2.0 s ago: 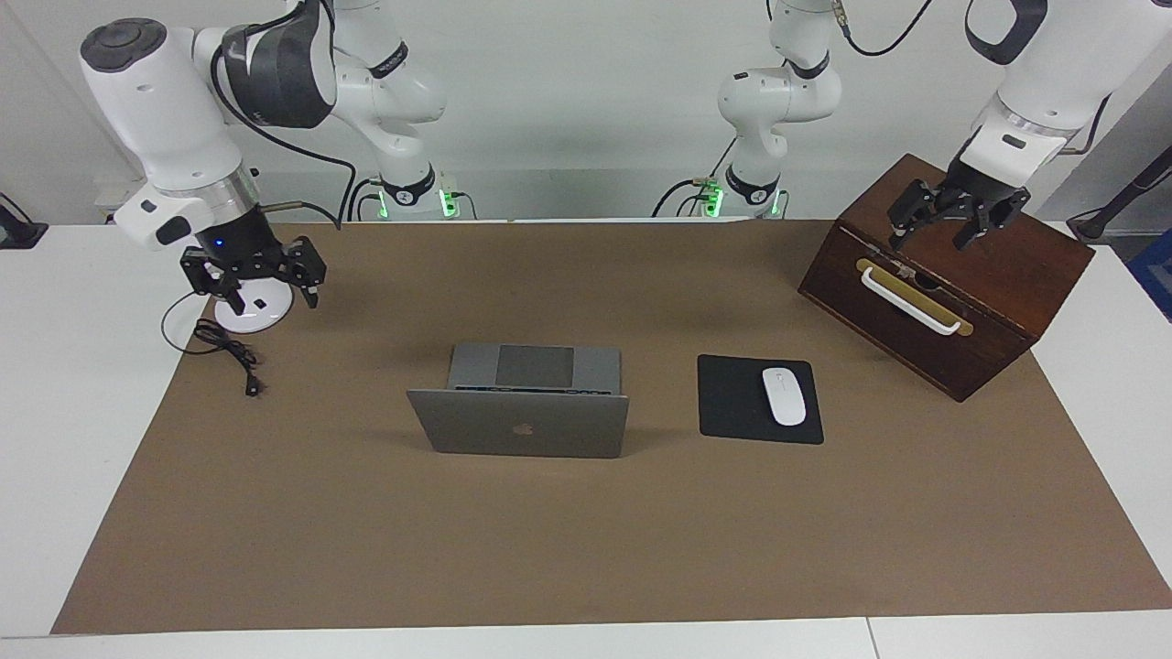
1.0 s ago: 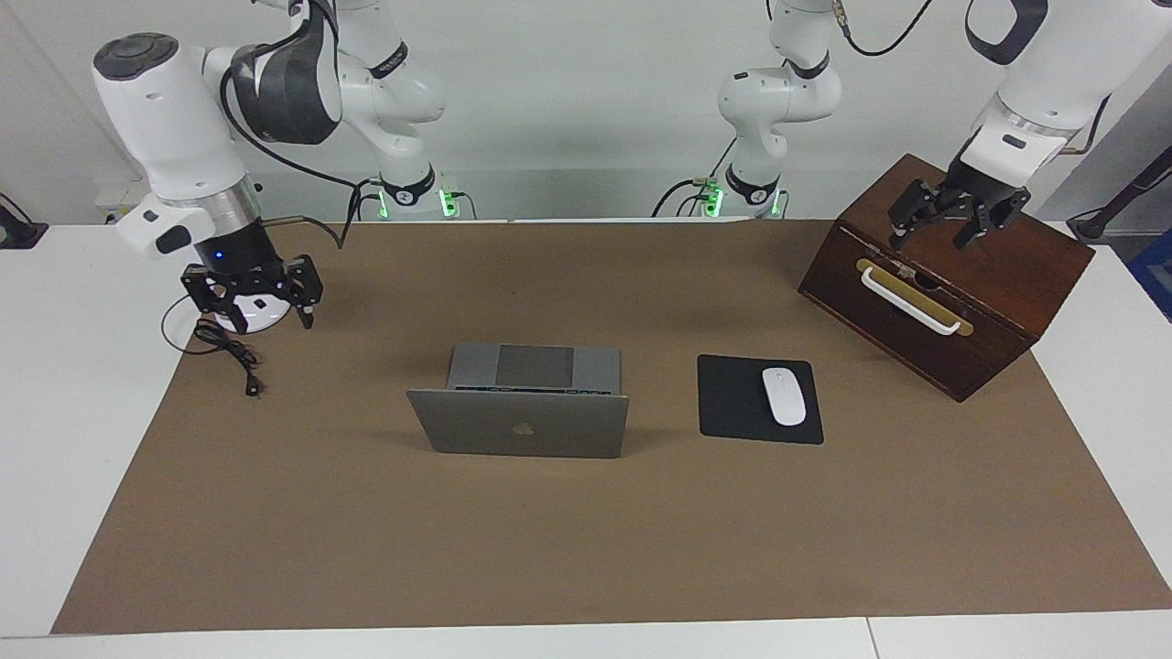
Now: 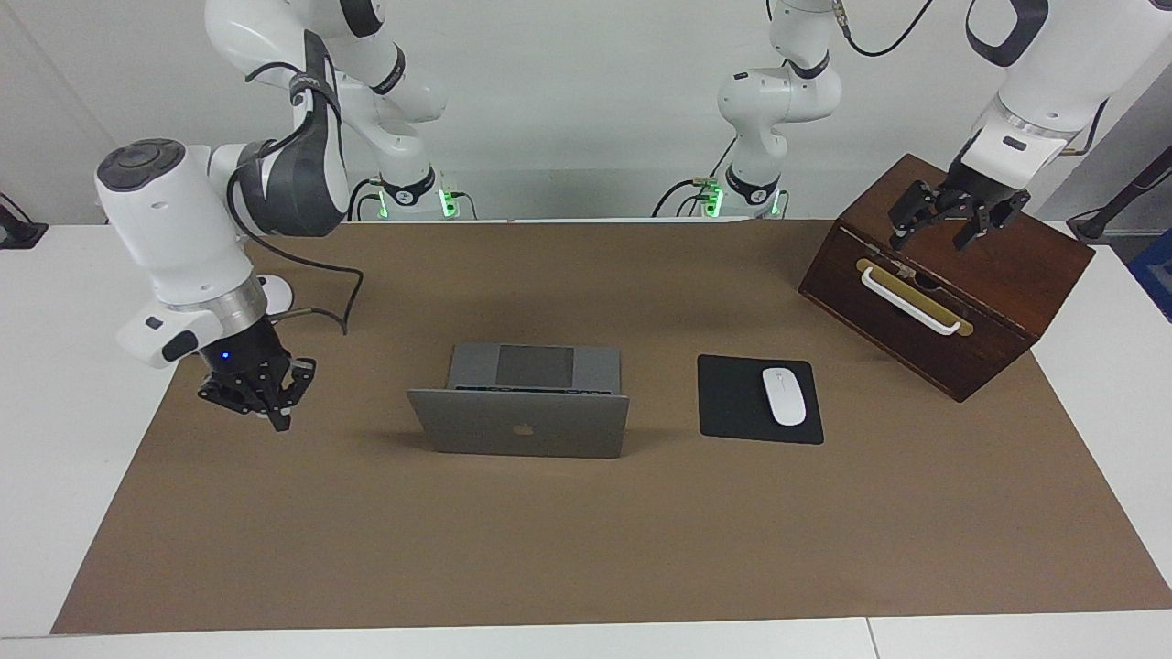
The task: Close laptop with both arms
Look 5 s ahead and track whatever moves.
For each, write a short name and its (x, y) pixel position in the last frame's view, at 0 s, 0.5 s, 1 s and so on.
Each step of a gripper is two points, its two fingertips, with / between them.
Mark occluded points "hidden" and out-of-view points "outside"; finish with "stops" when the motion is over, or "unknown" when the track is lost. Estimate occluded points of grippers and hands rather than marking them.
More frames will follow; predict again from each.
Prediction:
robot's left gripper: (901, 244)/(959, 243) (901, 245)/(959, 243) (922, 254)/(933, 254) (928, 258)/(929, 258) (892, 283)/(892, 283) (823, 304)/(823, 304) (740, 314)/(740, 314) (670, 333)/(670, 333) (642, 337)/(643, 337) (621, 356)/(622, 356) (605, 363)/(605, 363)
robot's right gripper: (281, 425)/(282, 425) (377, 442)/(378, 442) (468, 410)/(469, 410) (490, 405)/(490, 405) (494, 419)/(495, 419) (500, 426)/(500, 426) (503, 428)/(504, 428) (503, 435)/(503, 435) stops

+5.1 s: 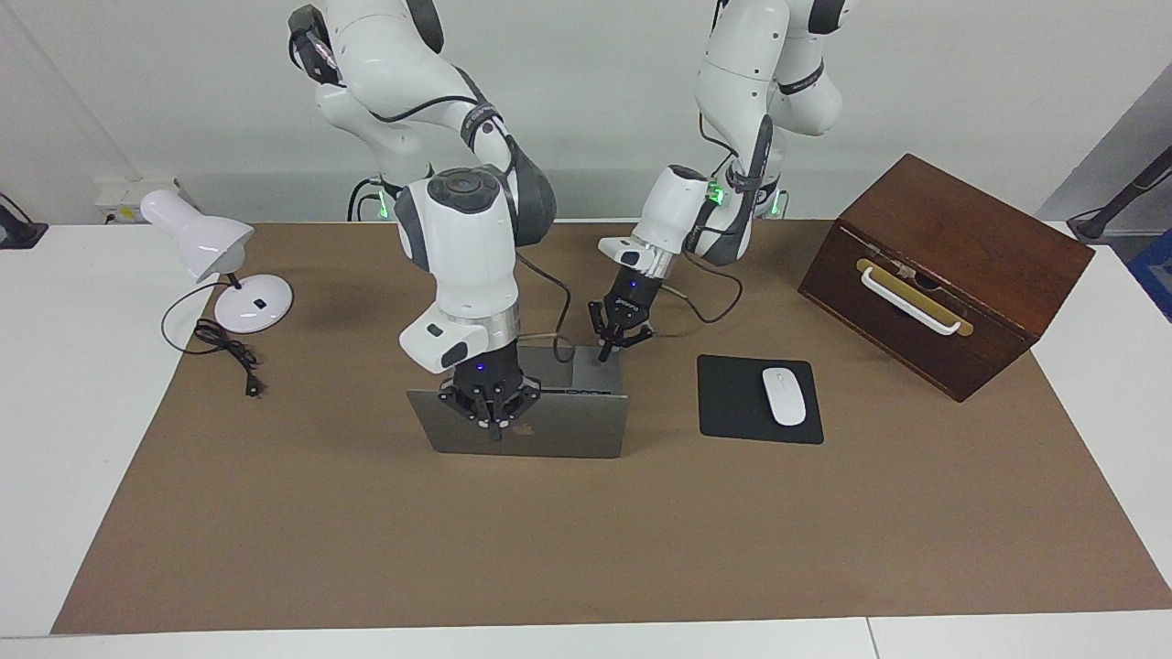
robot's right gripper: (494, 438)/(495, 438) (495, 437)/(496, 437) (496, 436)/(497, 436) (501, 413)/(501, 413) (519, 385)/(519, 385) (522, 359)/(523, 359) stops

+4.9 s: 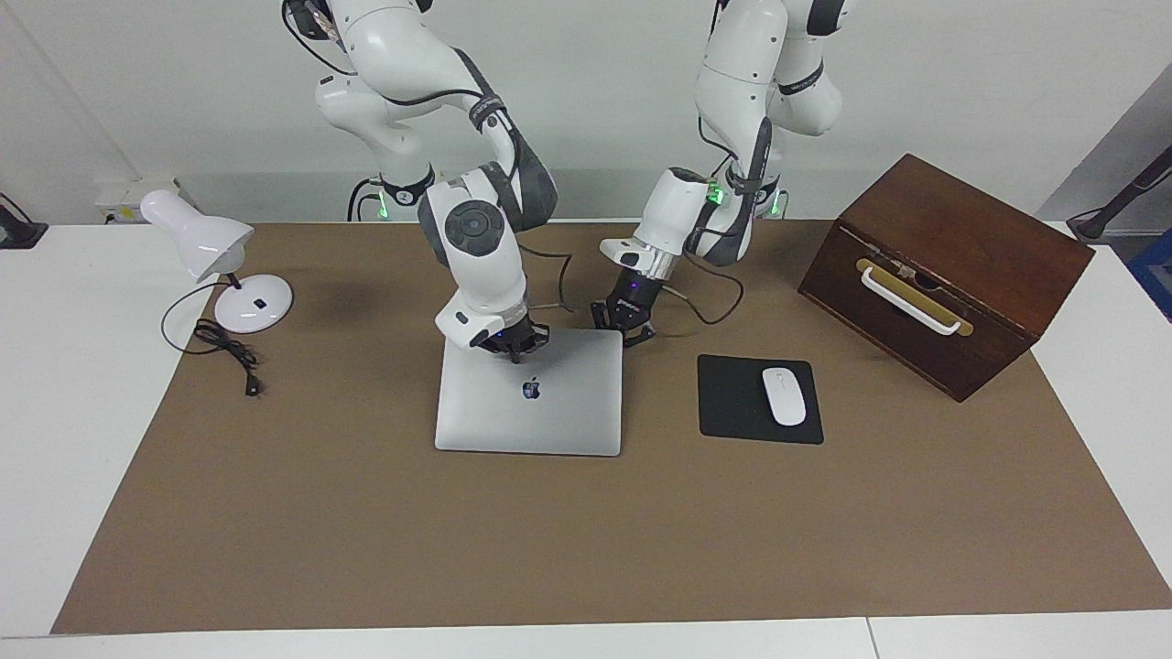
robot's left gripper: (605, 361)/(605, 362) (605, 362)/(605, 362) (606, 362)/(607, 362) (614, 361)/(615, 362) (628, 340)/(628, 340) (660, 303)/(660, 303) (720, 284)/(720, 284) (789, 271)/(810, 275) (861, 263)/(919, 264) (881, 263)/(941, 262) (906, 247)/(967, 245)
robot's right gripper: (516, 360)/(517, 360) (472, 348)/(472, 348) (396, 338)/(401, 338) (271, 291)/(331, 286) (253, 285)/(321, 280) (253, 281)/(320, 277) (210, 274)/(278, 273) (233, 279)/(300, 276) stops

